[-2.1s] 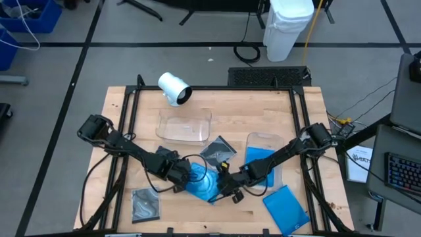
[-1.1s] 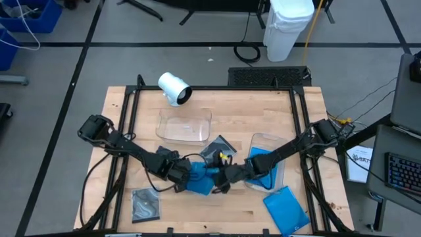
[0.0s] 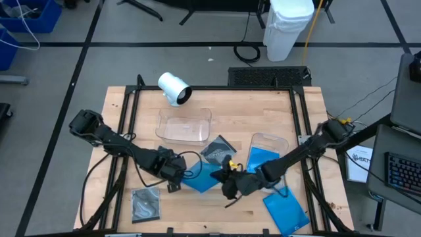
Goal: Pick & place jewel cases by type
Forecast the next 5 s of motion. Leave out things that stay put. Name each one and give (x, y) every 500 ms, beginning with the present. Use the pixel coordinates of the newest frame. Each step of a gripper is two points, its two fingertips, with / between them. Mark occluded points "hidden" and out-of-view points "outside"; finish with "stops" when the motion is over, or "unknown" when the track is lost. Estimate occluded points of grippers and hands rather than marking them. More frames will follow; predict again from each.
blue plastic sleeve: (202, 176) (226, 164) (245, 162) (252, 164) (261, 152) (263, 142) (266, 131) (268, 126) (269, 128) (268, 133) (264, 142)
robot's left gripper: (180, 169)/(181, 176) (180, 169)/(181, 176) (180, 169)/(181, 176) (180, 169)/(181, 176) (180, 168)/(182, 176) (183, 163)/(184, 170) (183, 145)/(185, 153) (171, 134)/(171, 142) (164, 133)/(164, 142) (160, 130)/(161, 138) (161, 131)/(161, 139)
robot's right gripper: (211, 174)/(211, 174) (238, 159)/(238, 159) (258, 159)/(258, 159) (262, 163)/(262, 163) (272, 148)/(272, 148) (280, 133)/(280, 133) (281, 126)/(281, 126) (283, 121)/(283, 121) (285, 122)/(285, 122) (281, 129)/(281, 129) (276, 147)/(276, 147)

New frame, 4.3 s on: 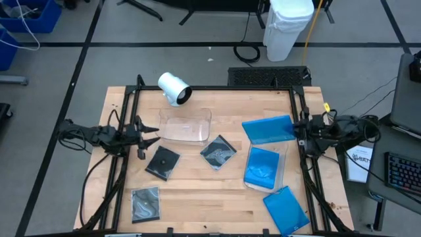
blue plastic sleeve: (270, 130) (266, 139) (262, 147) (260, 153) (261, 154) (263, 155) (263, 157) (262, 160) (261, 162) stops
robot's right gripper: (285, 126)/(285, 126) (275, 141)/(275, 141) (274, 148)/(274, 148) (270, 144)/(270, 144) (279, 138)/(279, 138) (276, 143)/(276, 143) (271, 146)/(271, 146) (271, 153)/(272, 148) (273, 163)/(275, 156) (268, 166)/(269, 160) (267, 163)/(267, 163)

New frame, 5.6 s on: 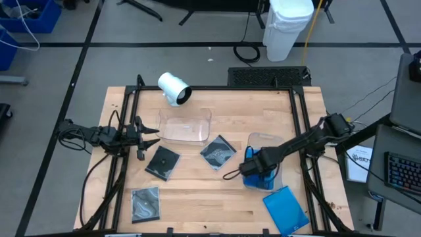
blue plastic sleeve: (260, 165) (259, 164) (259, 164) (259, 164) (260, 165) (259, 162) (259, 158) (259, 155) (260, 147) stops
clear plastic bin with blue sleeves: (264, 162) (262, 164) (262, 164) (262, 164) (262, 164) (262, 161) (262, 157) (262, 155) (264, 146) stops
blue plastic sleeve: (259, 169) (258, 170) (258, 170) (258, 170) (259, 170) (258, 167) (258, 163) (259, 160) (260, 151) stops
robot's right gripper: (269, 172)/(269, 172) (264, 166)/(264, 166) (267, 171)/(267, 171) (271, 178)/(271, 178) (276, 179)/(276, 179) (263, 172)/(263, 172) (252, 195)/(252, 195) (258, 192)/(258, 192) (258, 185)/(258, 185) (276, 208)/(276, 208) (289, 211)/(289, 211)

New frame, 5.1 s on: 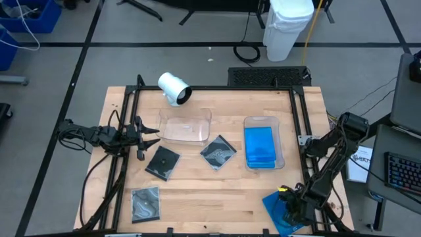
blue plastic sleeve: (260, 145) (260, 145) (260, 145) (260, 145) (260, 145) (260, 145) (260, 145) (260, 145) (264, 145) (274, 144) (278, 146)
blue plastic sleeve: (285, 211) (269, 207) (266, 207) (264, 203) (248, 198) (228, 194) (224, 193) stops
clear plastic bin with blue sleeves: (264, 144) (264, 144) (264, 144) (264, 144) (264, 144) (264, 144) (264, 144) (264, 144) (267, 144) (275, 144) (280, 145)
blue plastic sleeve: (261, 149) (261, 149) (261, 149) (261, 149) (261, 149) (261, 149) (261, 149) (261, 149) (264, 149) (273, 148) (276, 149)
robot's left gripper: (161, 131)/(161, 139) (160, 131)/(161, 139) (161, 131)/(161, 139) (160, 131)/(161, 139) (160, 131)/(161, 139) (160, 131)/(161, 139) (159, 129)/(160, 136) (172, 151)/(170, 158) (198, 180)/(195, 188) (204, 188)/(203, 196) (205, 185)/(204, 193)
robot's right gripper: (289, 212)/(289, 212) (269, 205)/(269, 205) (263, 211)/(263, 211) (275, 205)/(275, 205) (249, 203)/(249, 203) (226, 198)/(226, 198) (231, 203)/(231, 203) (242, 185)/(242, 185) (243, 186)/(243, 186) (249, 193)/(249, 193) (248, 189)/(248, 189)

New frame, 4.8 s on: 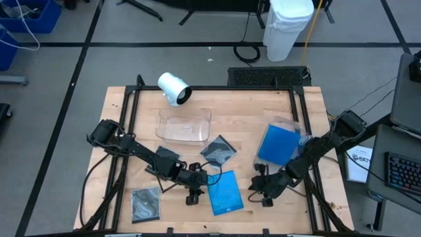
blue plastic sleeve: (280, 144) (275, 151) (272, 153) (270, 148) (268, 143) (267, 138) stops
blue plastic sleeve: (224, 193) (224, 193) (224, 193) (224, 193) (224, 193) (224, 193) (224, 193) (222, 189) (218, 184) (216, 182) (220, 175)
clear plastic bin with blue sleeves: (280, 145) (280, 146) (277, 148) (276, 143) (274, 138) (273, 134) stops
blue plastic sleeve: (278, 147) (274, 153) (270, 155) (269, 150) (267, 145) (266, 141) stops
gray plastic sleeve: (218, 152) (218, 152) (218, 152) (218, 152) (218, 152) (218, 152) (218, 152) (219, 150) (221, 146) (223, 144) (225, 140)
robot's right gripper: (249, 191)/(249, 191) (246, 186)/(246, 186) (264, 208)/(264, 208) (277, 191)/(277, 191) (274, 173)/(274, 173) (257, 170)/(257, 170) (246, 199)/(246, 199) (241, 201)/(241, 201) (229, 191)/(229, 191) (223, 193)/(223, 193) (221, 186)/(221, 186)

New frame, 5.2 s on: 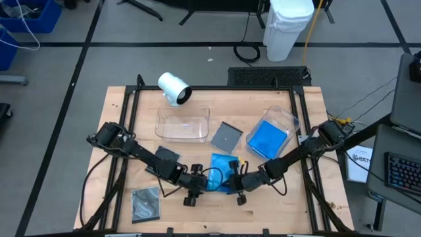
blue plastic sleeve: (223, 173) (225, 174) (226, 175) (222, 176) (220, 176) (219, 176) (216, 173) (214, 171) (212, 171) (212, 170) (212, 167)
robot's left gripper: (205, 185)/(204, 193) (202, 183)/(201, 191) (205, 174)/(204, 181) stops
robot's right gripper: (220, 186)/(220, 186) (234, 186)/(234, 186) (243, 184)/(243, 184) (236, 179)/(236, 179) (232, 180)/(232, 180) (230, 182)/(230, 182) (224, 176)/(224, 176) (219, 174)/(219, 174) (215, 176)/(215, 176) (216, 178)/(215, 173) (215, 170)/(214, 162)

